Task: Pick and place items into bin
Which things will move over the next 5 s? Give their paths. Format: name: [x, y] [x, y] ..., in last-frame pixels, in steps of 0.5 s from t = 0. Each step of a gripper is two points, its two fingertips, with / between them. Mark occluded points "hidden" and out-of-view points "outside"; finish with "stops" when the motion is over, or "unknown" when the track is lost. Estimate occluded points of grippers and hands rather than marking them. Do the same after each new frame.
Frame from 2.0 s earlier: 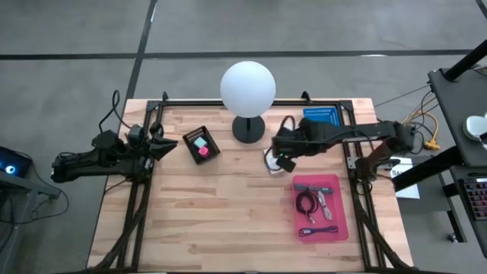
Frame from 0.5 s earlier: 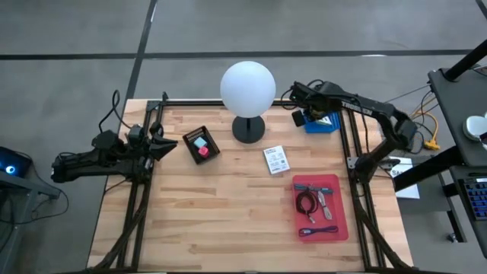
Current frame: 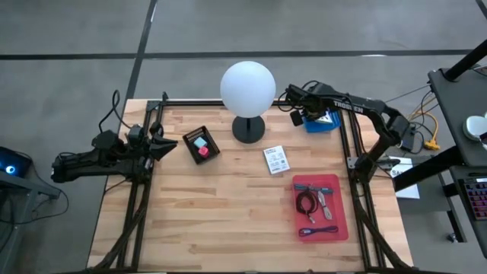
white adapter box: [276, 160] [276, 160] [276, 160] [276, 160] [276, 160] [276, 160] [276, 160] [276, 160] [276, 160] [276, 160] [269, 167]
robot's left gripper: [178, 143]/[178, 144] [178, 143]/[178, 144] [178, 143]/[178, 144] [178, 143]/[178, 144] [178, 143]/[178, 144] [178, 143]/[178, 144] [178, 143]/[178, 145] [178, 143]/[178, 145] [178, 143]/[178, 145] [191, 150]/[191, 151] [201, 150]/[201, 151]
robot's right gripper: [314, 116]/[315, 116] [313, 116]/[318, 114] [313, 115]/[318, 113] [292, 111]/[295, 110] [281, 132]/[283, 131] [272, 146]/[272, 146] [288, 152]/[288, 152] [290, 152]/[290, 152] [286, 152]/[286, 152] [287, 152]/[287, 152] [292, 156]/[292, 156]

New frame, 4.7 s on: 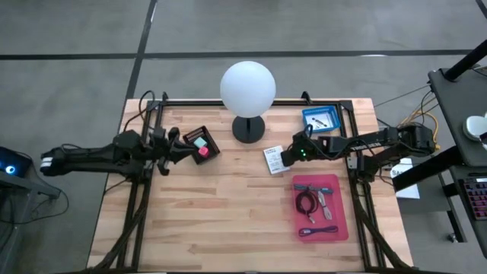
white adapter box: [276, 160] [264, 172] [252, 183] [245, 191] [241, 196] stops
robot's left gripper: [197, 149]/[196, 150] [202, 150]/[202, 151] [200, 153]/[199, 154] [200, 155]/[199, 156] [200, 162]/[199, 162] [217, 171]/[217, 171] [219, 189]/[220, 189] [222, 189]/[225, 190] [225, 182]/[229, 183] stops
robot's right gripper: [287, 153]/[287, 153] [286, 155]/[286, 155] [266, 163]/[266, 163] [256, 174]/[256, 174] [255, 164]/[255, 164] [258, 155]/[258, 155] [257, 165]/[257, 162] [258, 183]/[255, 169] [257, 198]/[252, 184] [253, 210]/[248, 199] [251, 211]/[244, 203]

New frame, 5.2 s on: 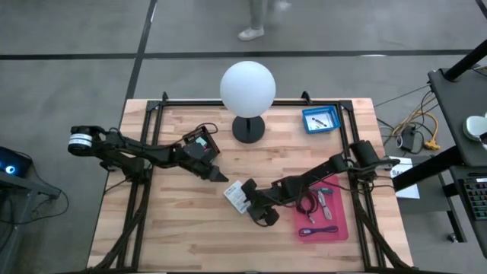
robot's left gripper: [227, 179]/[230, 181] [225, 187]/[230, 189] [234, 195]/[239, 197] [234, 195]/[238, 198] [234, 197]/[237, 200] [233, 200]/[236, 203] [238, 203]/[239, 206] stops
robot's right gripper: [251, 211]/[245, 202] [251, 211]/[245, 202] [250, 205]/[244, 197] [239, 201]/[236, 195] [239, 199]/[236, 194] [240, 199]/[236, 193] [236, 187]/[233, 180] [240, 188]/[238, 182] [246, 187]/[243, 181] [249, 184]/[250, 178] [252, 188]/[256, 177]

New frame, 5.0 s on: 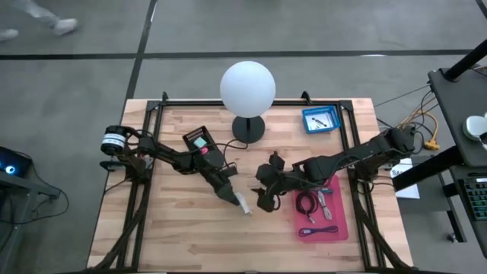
white adapter box: [241, 202] [242, 201] [242, 200] [243, 200] [243, 200] [244, 199] [248, 196] [262, 182] [293, 147] [314, 122] [319, 118]
robot's left gripper: [240, 202]/[240, 205] [241, 201]/[241, 204] [242, 200]/[242, 203] [242, 199]/[242, 202] [242, 200]/[242, 203] [241, 200]/[240, 203] [234, 195]/[229, 198] [220, 182]/[210, 187] [221, 159]/[212, 167] [226, 135]/[222, 143] [224, 127]/[223, 134]
robot's right gripper: [252, 188]/[256, 177] [255, 206]/[259, 193] [248, 209]/[254, 198] [245, 209]/[252, 198] [245, 209]/[251, 199] [243, 202]/[245, 199] [246, 199]/[247, 198] [261, 186]/[262, 185] [295, 149]/[296, 148] [306, 117]/[307, 117] [318, 105]/[319, 105]

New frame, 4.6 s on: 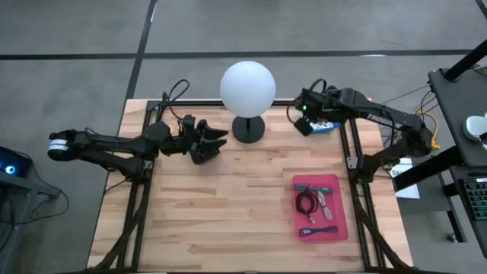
robot's left gripper: [225, 131]/[223, 139] [224, 127]/[223, 134] [216, 125]/[213, 134] [207, 126]/[204, 135] [203, 125]/[199, 134] [206, 127]/[203, 135] [207, 127]/[204, 136] [207, 127]/[204, 136] [207, 127]/[204, 136] [205, 122]/[204, 132] [194, 114]/[195, 122]
robot's right gripper: [309, 112]/[310, 111] [318, 105]/[319, 105] [323, 112]/[324, 111] [324, 109]/[325, 109] [323, 111]/[324, 111] [323, 113]/[325, 112] [322, 114]/[327, 111] [315, 114]/[321, 111] [292, 116]/[298, 113] [275, 133]/[276, 129] [293, 144]/[293, 144]

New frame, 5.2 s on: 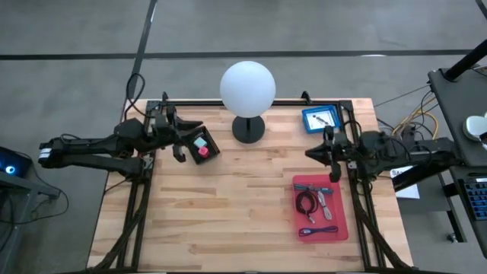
robot's left gripper: [197, 119]/[198, 124] [192, 122]/[192, 122] [190, 131]/[190, 131] [187, 144]/[187, 144] [189, 154]/[189, 154] stops
robot's right gripper: [303, 152]/[303, 152] [315, 156]/[315, 156] [311, 154]/[311, 154] stops

